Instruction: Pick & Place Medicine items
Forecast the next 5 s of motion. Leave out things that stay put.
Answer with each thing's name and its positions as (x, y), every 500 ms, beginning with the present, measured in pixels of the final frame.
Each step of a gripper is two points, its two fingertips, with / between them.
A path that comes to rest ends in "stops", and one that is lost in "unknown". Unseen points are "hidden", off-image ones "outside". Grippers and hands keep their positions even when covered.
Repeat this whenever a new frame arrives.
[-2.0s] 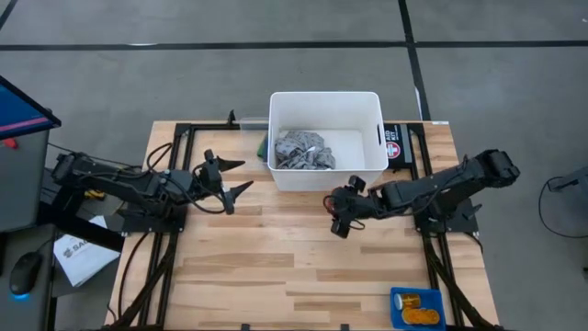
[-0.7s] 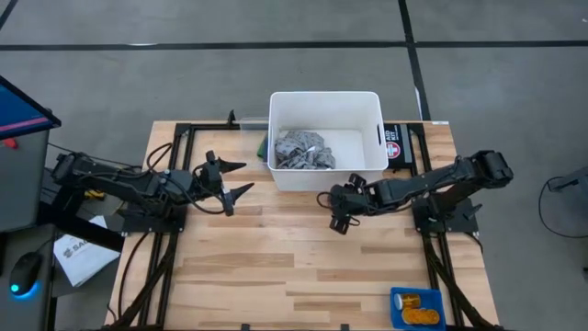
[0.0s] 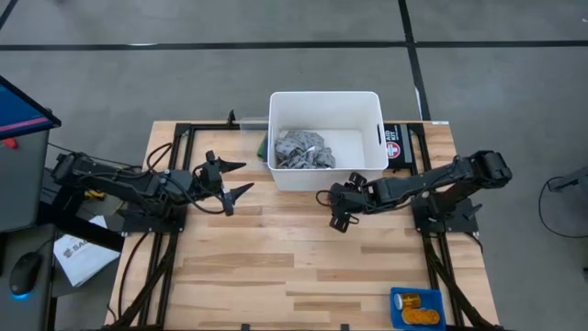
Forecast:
red bandage roll: hidden (340, 203) (330, 206) (312, 227) (296, 230) (288, 227) (287, 225) (272, 213) (235, 185) (230, 162) (246, 143)
robot's left gripper: (247, 164)/(254, 181) (247, 164)/(254, 182) (249, 174)/(254, 192) (263, 204)/(262, 228) (291, 221)/(289, 244) (292, 221)/(291, 241) (293, 221)/(293, 231) (284, 231)/(284, 238) (223, 201)/(227, 205) (234, 152)/(238, 153) (250, 137)/(254, 138)
robot's right gripper: (331, 206)/(336, 194) (335, 204)/(338, 197) (333, 204)/(333, 204) (319, 228)/(319, 228) (303, 229)/(303, 229) (298, 225)/(298, 225) (297, 225)/(297, 225) (301, 230)/(301, 217) (335, 227)/(339, 211) (350, 222)/(360, 209) (356, 223)/(367, 212)

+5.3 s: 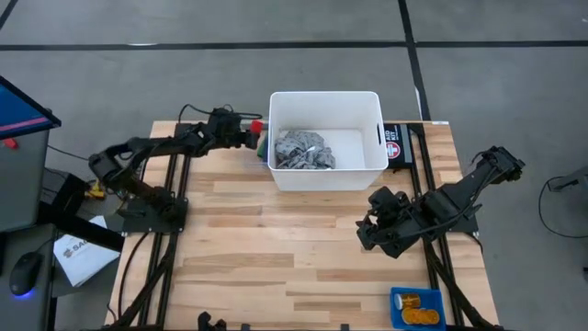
robot's left gripper: (254, 136)/(259, 137) (252, 134)/(259, 135) (256, 164)/(258, 172) (247, 185)/(246, 191) (239, 190)/(239, 193) (234, 196)/(234, 198) (232, 201)/(232, 203) stops
robot's right gripper: (356, 222)/(367, 212) (357, 222)/(368, 212) (360, 224)/(371, 213) (361, 226)/(372, 215) (356, 228)/(366, 217) (356, 228)/(367, 218) (361, 232)/(372, 222) (356, 223)/(367, 212) (316, 216)/(319, 196) (332, 218)/(326, 198) (358, 207)/(356, 189)

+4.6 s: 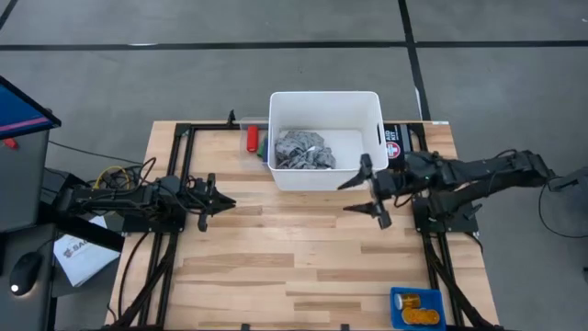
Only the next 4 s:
robot's right gripper: (341, 212)/(336, 193) (362, 208)/(359, 191) (370, 209)/(367, 193) stops

